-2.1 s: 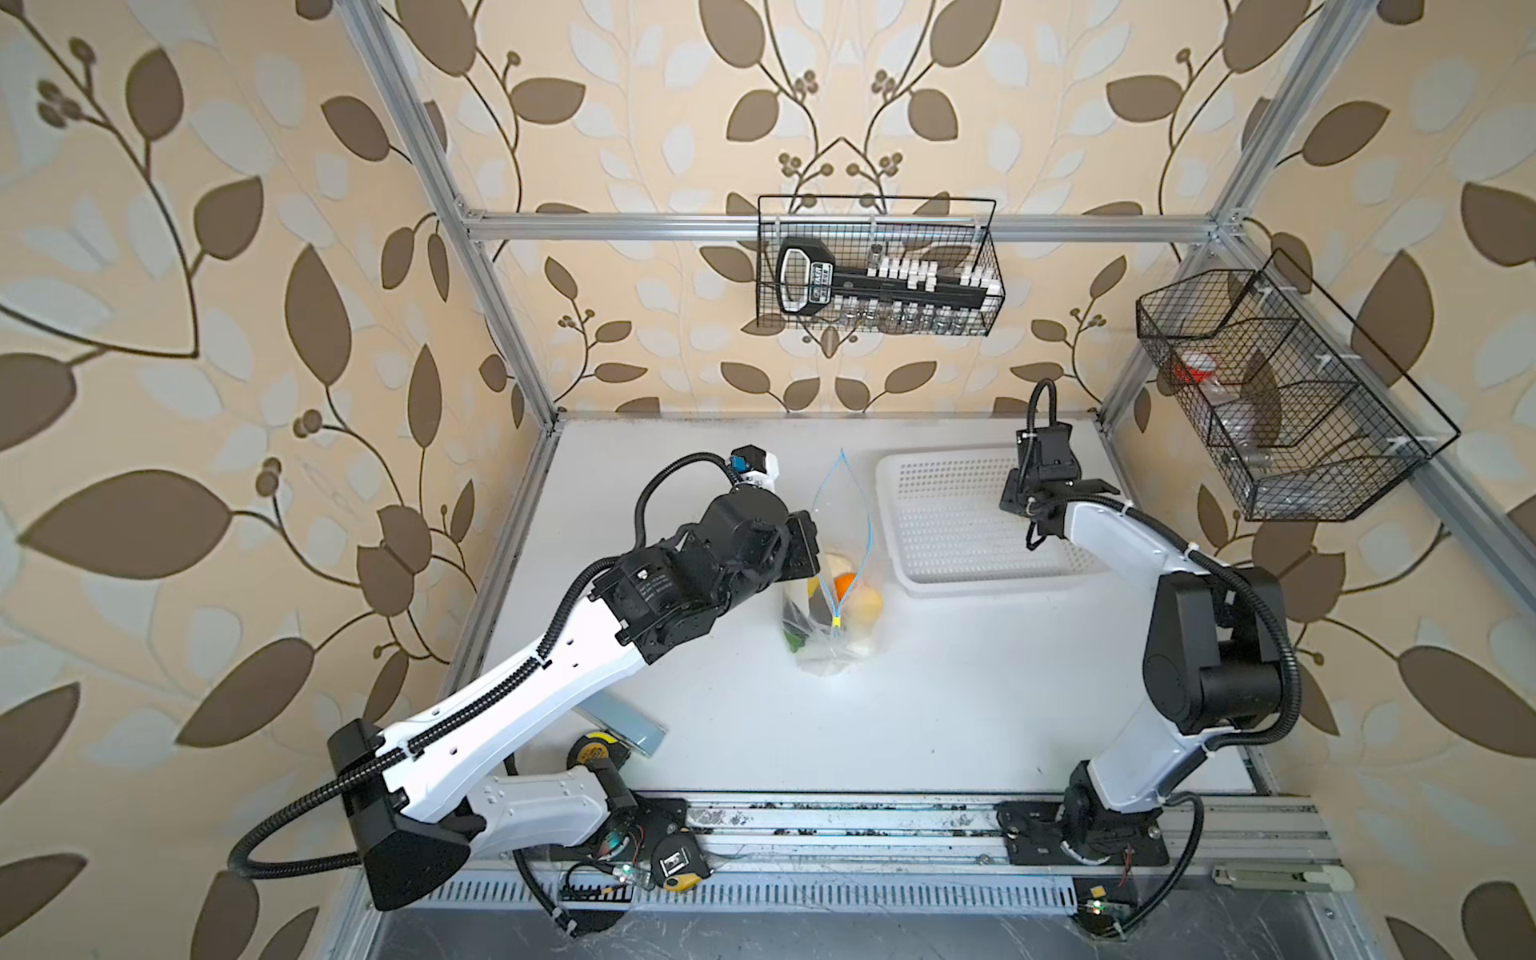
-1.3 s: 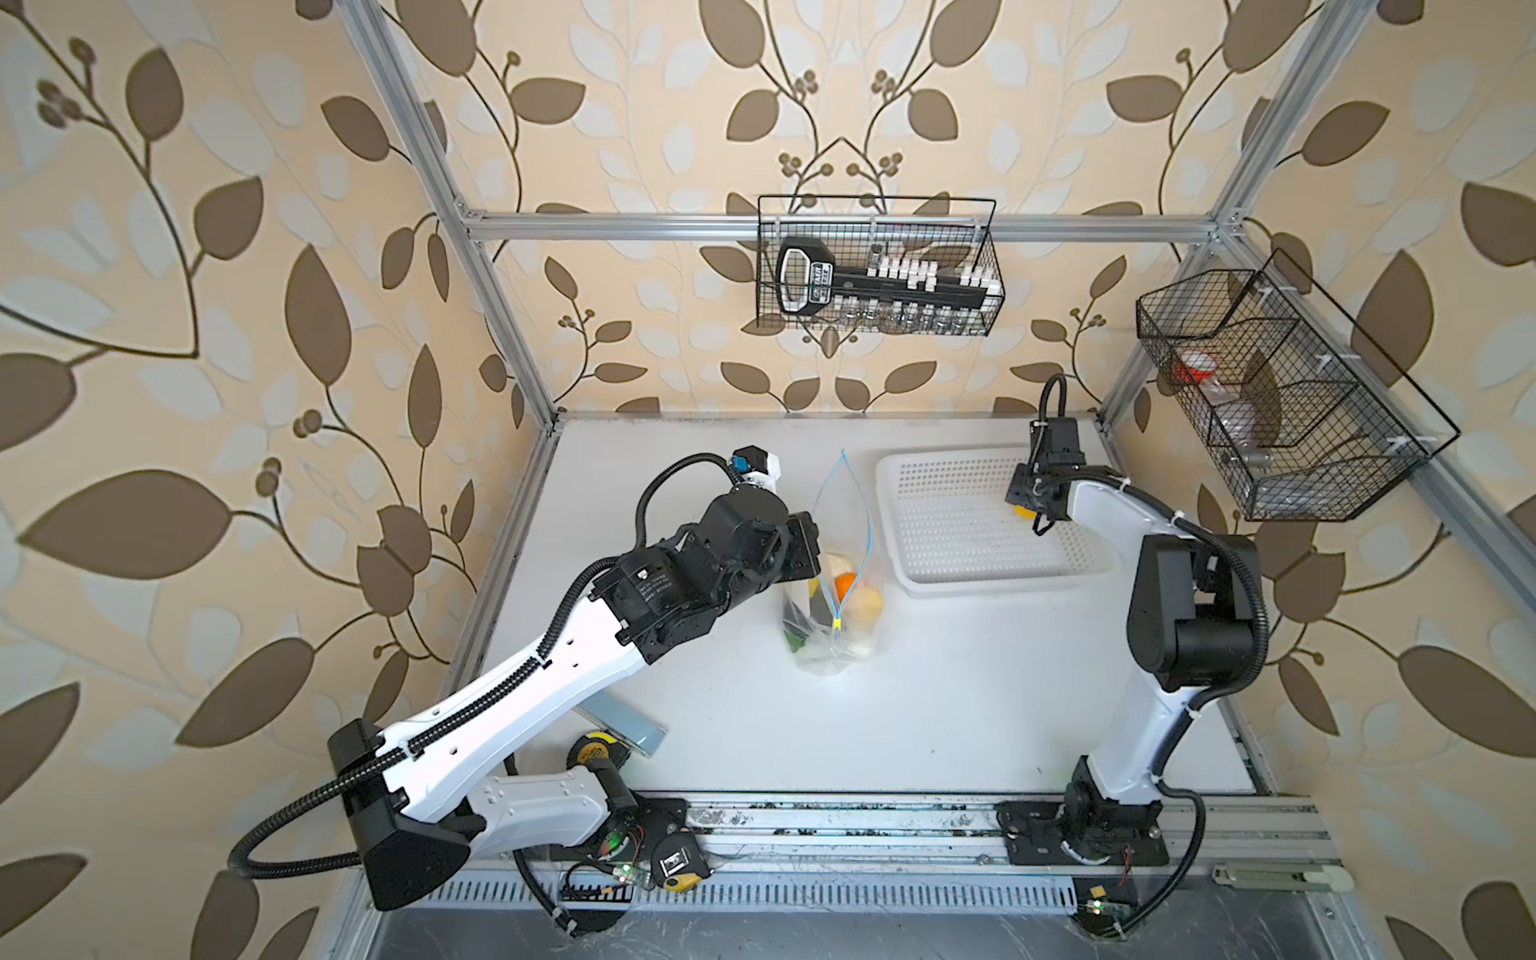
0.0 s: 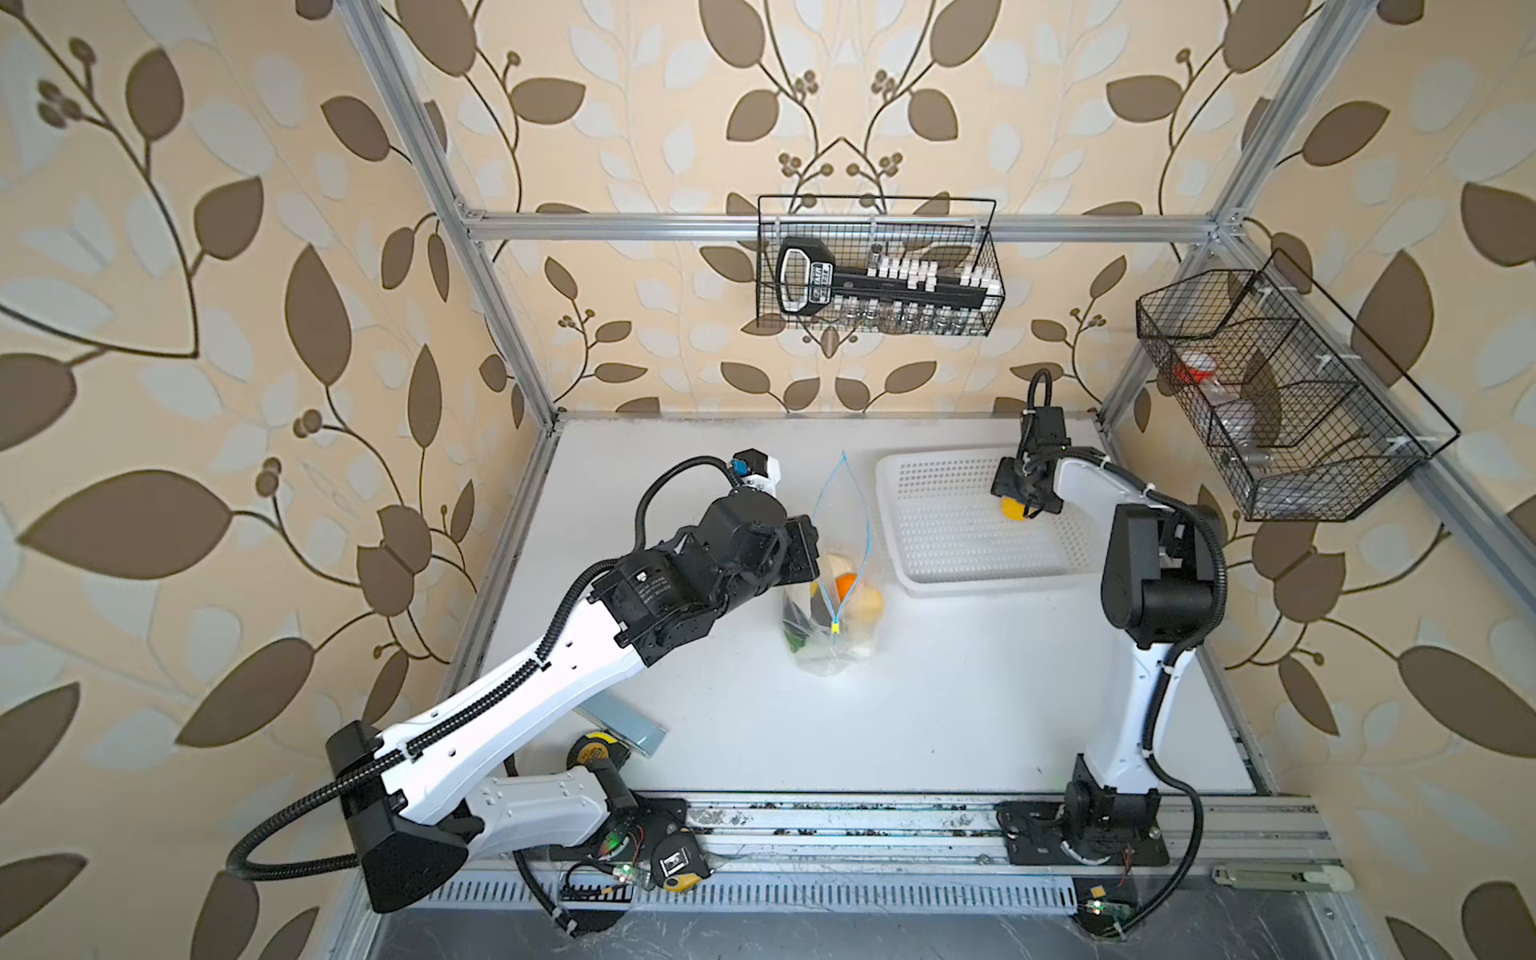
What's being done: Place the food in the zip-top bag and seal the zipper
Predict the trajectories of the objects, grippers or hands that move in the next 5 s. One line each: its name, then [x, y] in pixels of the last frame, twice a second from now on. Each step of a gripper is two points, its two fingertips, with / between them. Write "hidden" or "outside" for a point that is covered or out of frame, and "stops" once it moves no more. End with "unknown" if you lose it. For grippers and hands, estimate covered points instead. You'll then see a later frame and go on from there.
yellow toy fruit: [1015, 506] [1010, 506] [1012, 506] [1018, 507] [1018, 509] hidden [924, 493] [883, 494] [857, 506] [864, 503] [861, 523]
robot's right gripper: [1004, 485]/[1042, 497] [999, 488]/[1034, 499] [1001, 491]/[1030, 501] [1013, 483]/[1042, 494] [999, 493]/[1029, 502] [966, 481]/[997, 486] [907, 479]/[939, 476] [848, 495]/[878, 484] [831, 508]/[862, 496] [845, 504]/[877, 493] [861, 509]/[894, 497]

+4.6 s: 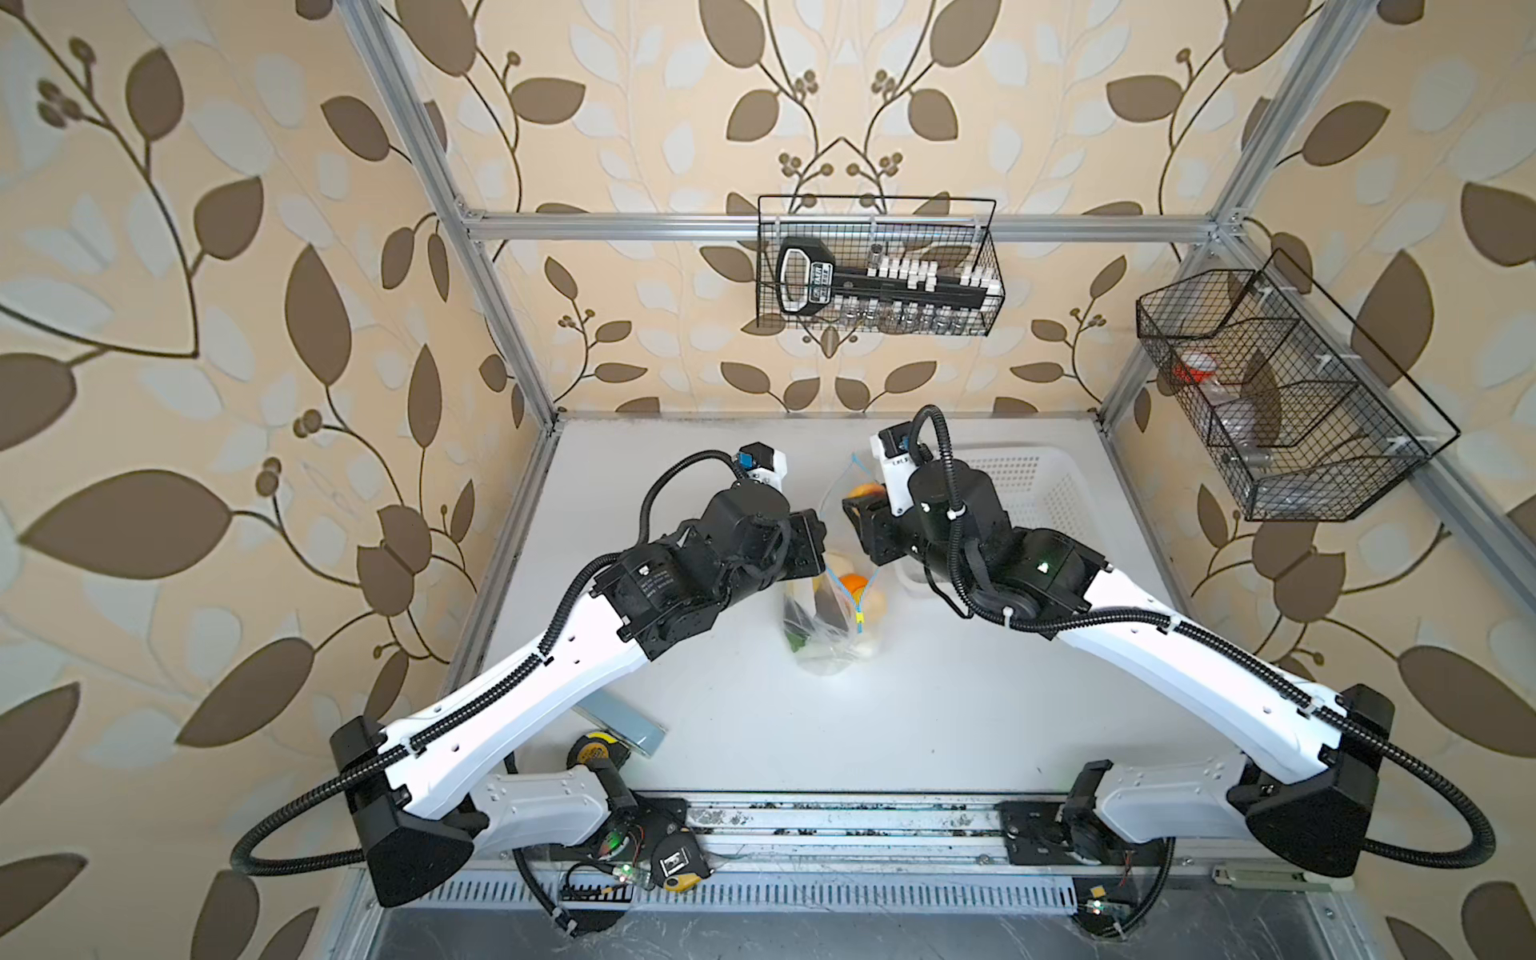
yellow toy fruit: [866, 502] [859, 528] [852, 555] [847, 571] hidden hidden hidden hidden [836, 589] stops
robot's right gripper: [848, 503]/[880, 492] [854, 517]/[886, 503] [826, 559]/[852, 542] [820, 562]/[850, 543] [828, 551]/[860, 533] [832, 554]/[864, 537] [828, 563]/[863, 545] [829, 561]/[870, 540] [864, 518]/[909, 500] [897, 525]/[932, 518] [882, 530]/[895, 528]

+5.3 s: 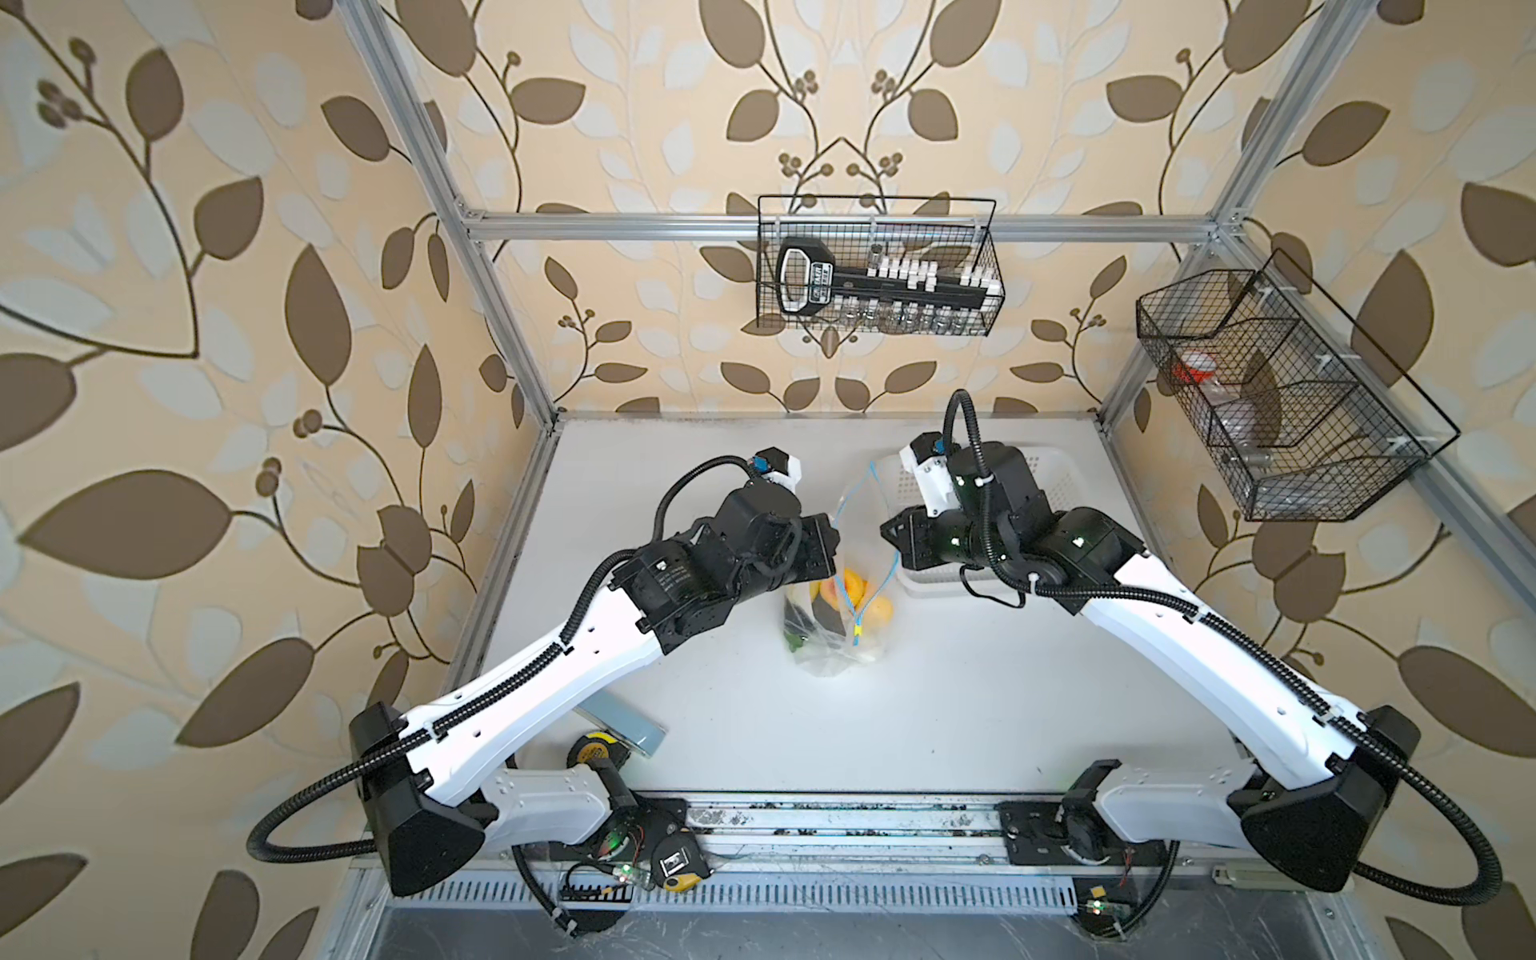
yellow toy fruit: [842, 588] [842, 588] [849, 590] hidden hidden hidden [840, 588] [821, 594] [820, 617] stops
clear zip-top bag with toy food: [842, 583] [842, 583] [851, 588] [858, 592] [861, 589] [859, 583] [842, 591] [822, 600] [822, 633] [823, 648] [823, 648]
robot's left gripper: [835, 537]/[837, 537] [849, 544]/[850, 543] [859, 544]/[862, 544] [863, 562]/[897, 562] [862, 606]/[896, 618] [870, 600]/[875, 602] [828, 582]/[833, 584] [794, 566]/[799, 569] [782, 572]/[784, 574] [781, 576]/[809, 602] [770, 620]/[811, 659]
robot's right gripper: [882, 531]/[887, 530] [873, 531]/[874, 531] [872, 528]/[873, 527] [882, 520]/[883, 520] [888, 516]/[889, 516] [886, 509]/[903, 510] [917, 472]/[938, 465] [920, 527]/[935, 471] [910, 530]/[915, 484] [915, 549]/[919, 498] [904, 590]/[896, 537]

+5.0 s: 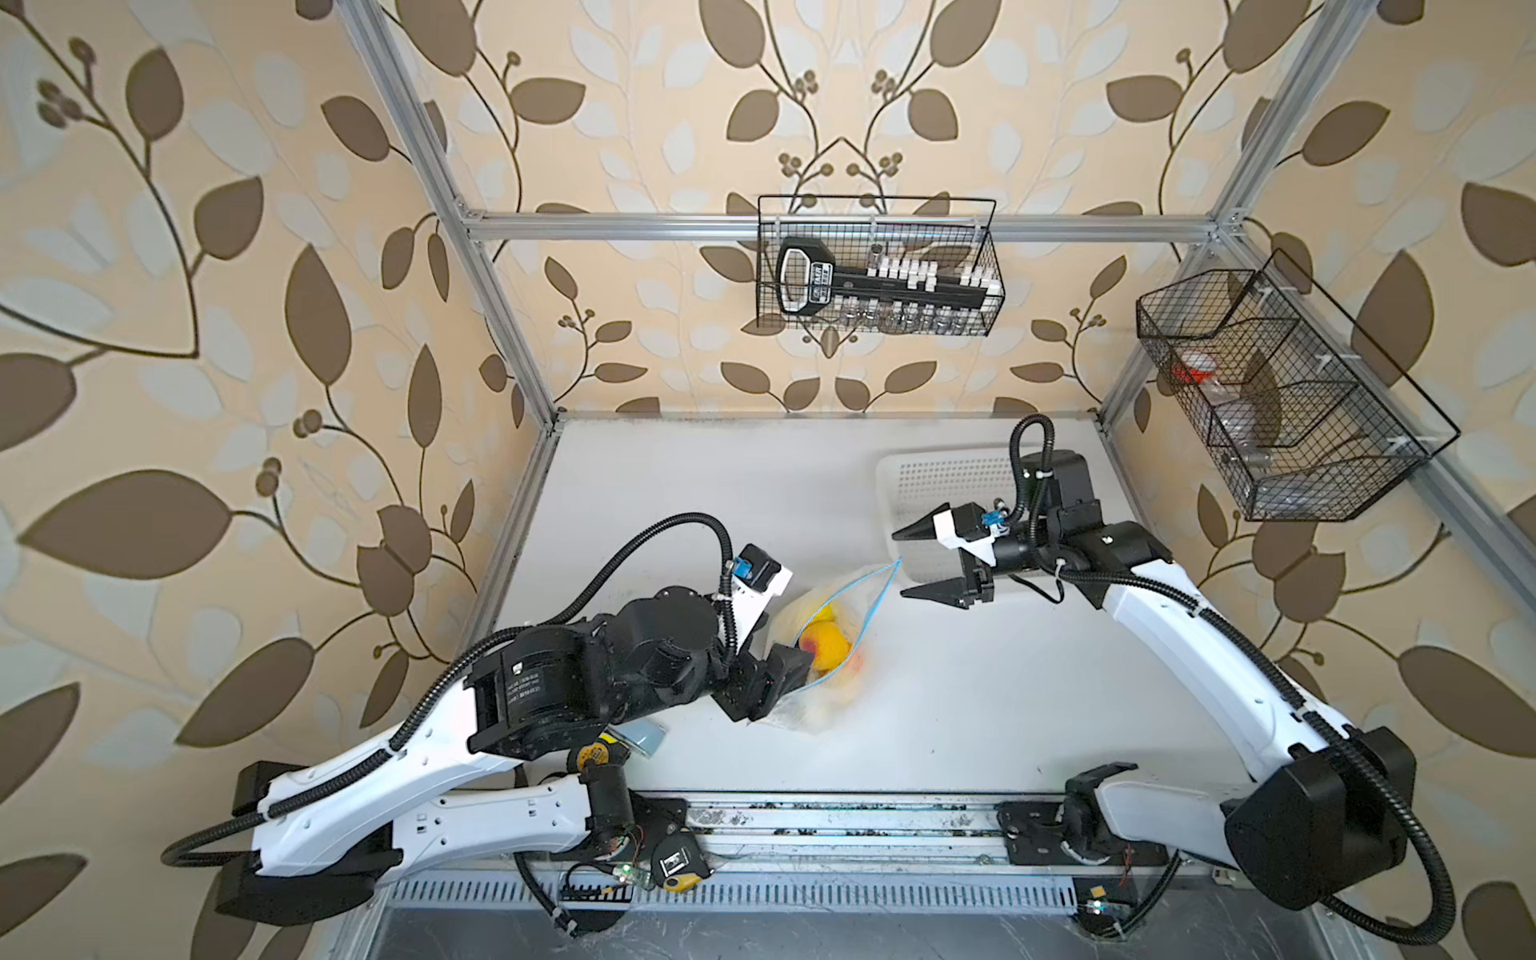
yellow toy fruit: [821, 629] [818, 624] [816, 615] [819, 606] [822, 608] [828, 636] [838, 644] [857, 635] stops
clear zip-top bag with toy food: [823, 648] [821, 648] [820, 641] [827, 633] [829, 631] [825, 642] [832, 642] [855, 633] [870, 636] stops
robot's left gripper: [769, 622]/[810, 660] [764, 635]/[804, 671] [759, 637]/[800, 673] [762, 653]/[789, 674] [766, 658]/[773, 663] [739, 618]/[744, 621] [763, 589]/[765, 591] [770, 595]/[772, 596] [806, 609]/[808, 611] stops
robot's right gripper: [902, 591]/[894, 539] [888, 572]/[886, 555] [886, 554]/[886, 553] [891, 540]/[891, 538] [896, 534]/[896, 533] [914, 540]/[914, 538] [918, 572]/[918, 570] [953, 549]/[953, 547] [953, 609]/[960, 556] [877, 661]/[858, 589] [837, 613]/[827, 569]

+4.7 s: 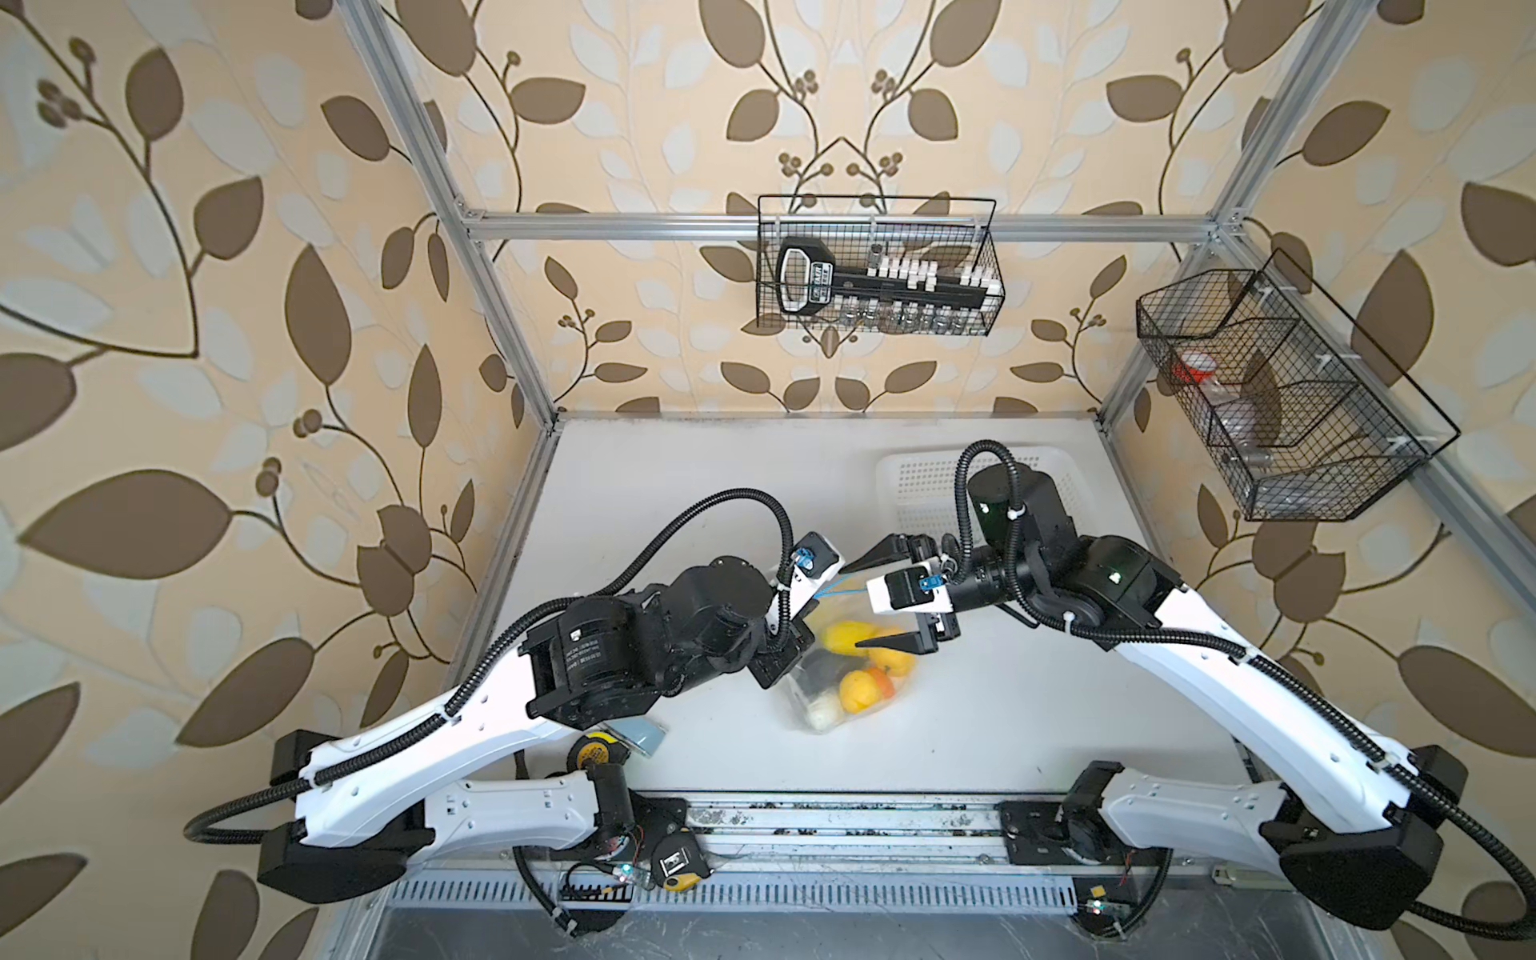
robot's right gripper: [856, 643]/[841, 575] [832, 608]/[825, 576] [828, 609]/[822, 581] [826, 595]/[825, 593] [834, 579]/[833, 577] [836, 577]/[836, 575] [838, 591]/[835, 576] [817, 605]/[811, 579] [814, 603]/[807, 575] [809, 596]/[803, 569] [806, 589]/[804, 584]

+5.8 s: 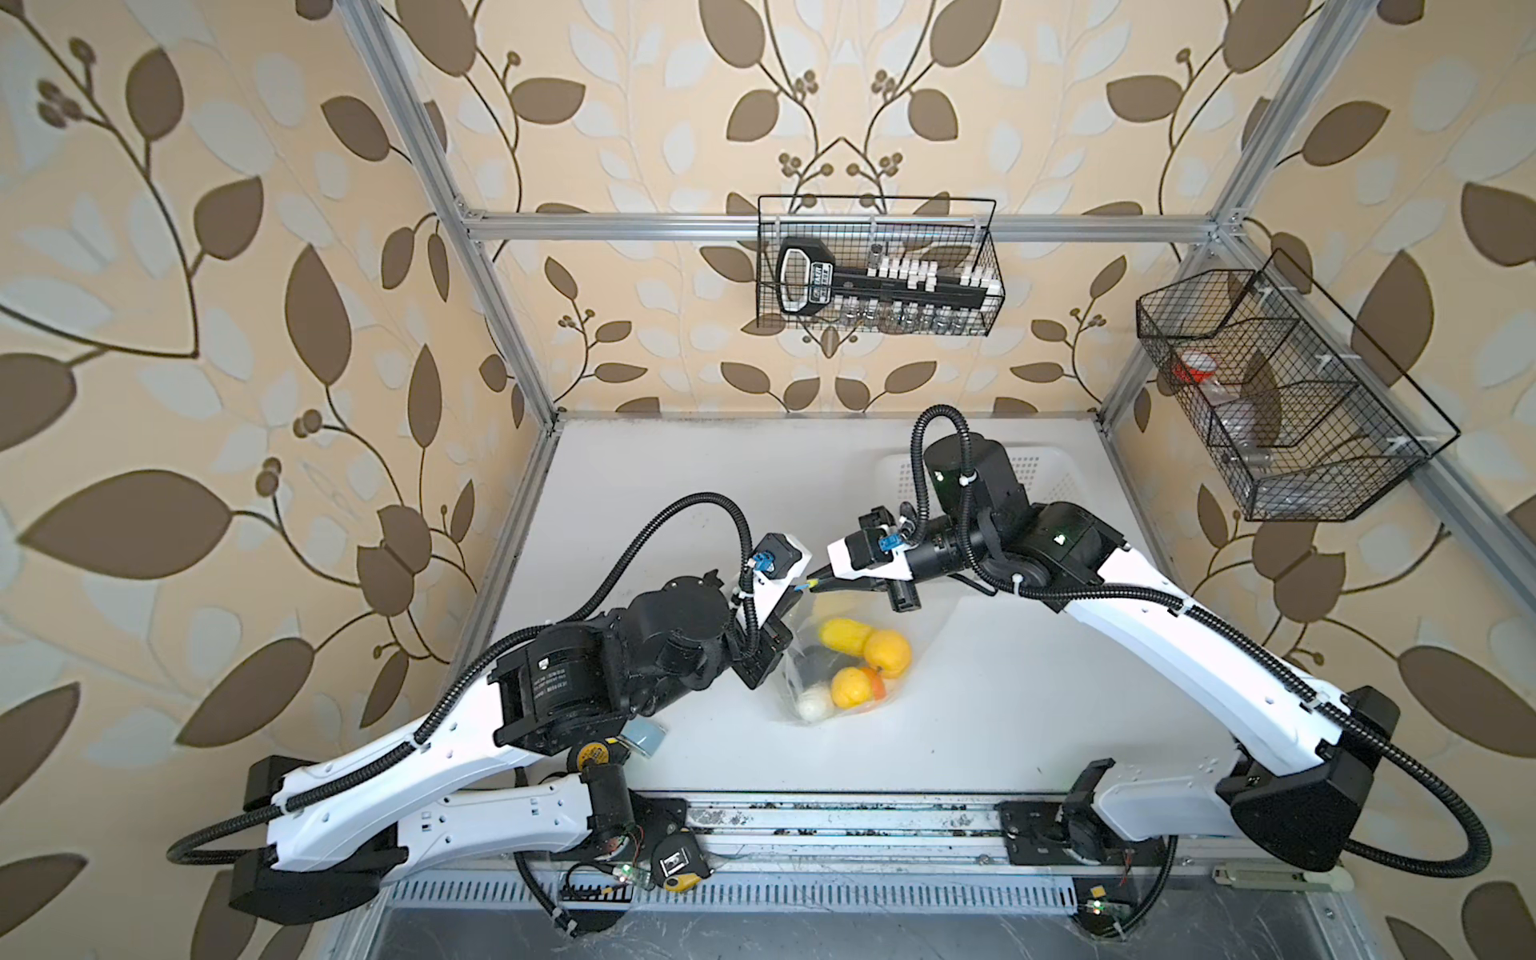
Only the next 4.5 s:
robot's left gripper: [796, 592]/[798, 594] [798, 589]/[808, 600] [798, 582]/[816, 604] [803, 584]/[810, 593] [805, 587]/[807, 589] [799, 582]/[801, 584] [770, 570]/[772, 571] [749, 555]/[751, 557] [740, 552]/[742, 553] [738, 546]/[740, 547]
robot's right gripper: [812, 587]/[811, 582] [817, 585]/[816, 580] [817, 585]/[816, 580] [817, 585]/[816, 580] [816, 585]/[815, 580] [815, 584]/[814, 578] [818, 577]/[817, 572] [829, 567]/[828, 561] [837, 565]/[836, 559] [851, 557]/[850, 552]

